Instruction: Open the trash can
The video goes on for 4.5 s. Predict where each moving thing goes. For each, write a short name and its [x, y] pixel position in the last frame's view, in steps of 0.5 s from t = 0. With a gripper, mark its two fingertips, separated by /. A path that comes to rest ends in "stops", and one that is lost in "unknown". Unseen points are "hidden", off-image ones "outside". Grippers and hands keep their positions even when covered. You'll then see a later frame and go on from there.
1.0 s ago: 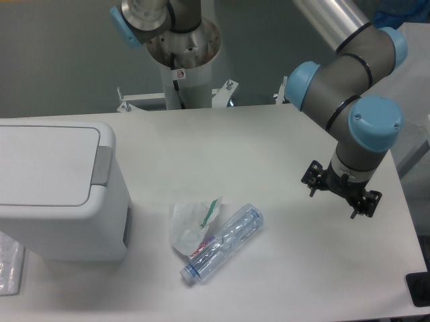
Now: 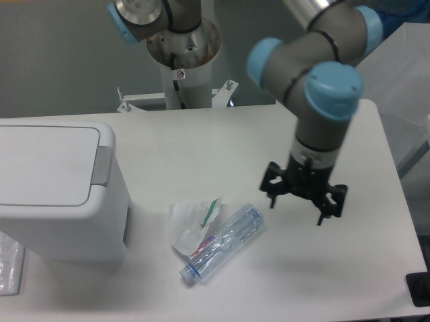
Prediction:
gripper: [318, 220]/[275, 205] [280, 219]/[230, 206] [219, 191]/[170, 174] [178, 188]/[126, 167] [176, 182]/[124, 166] [169, 175]/[120, 159] [155, 186]/[108, 172] [154, 185]/[107, 171] [187, 182]/[134, 168] [287, 207]/[240, 197]

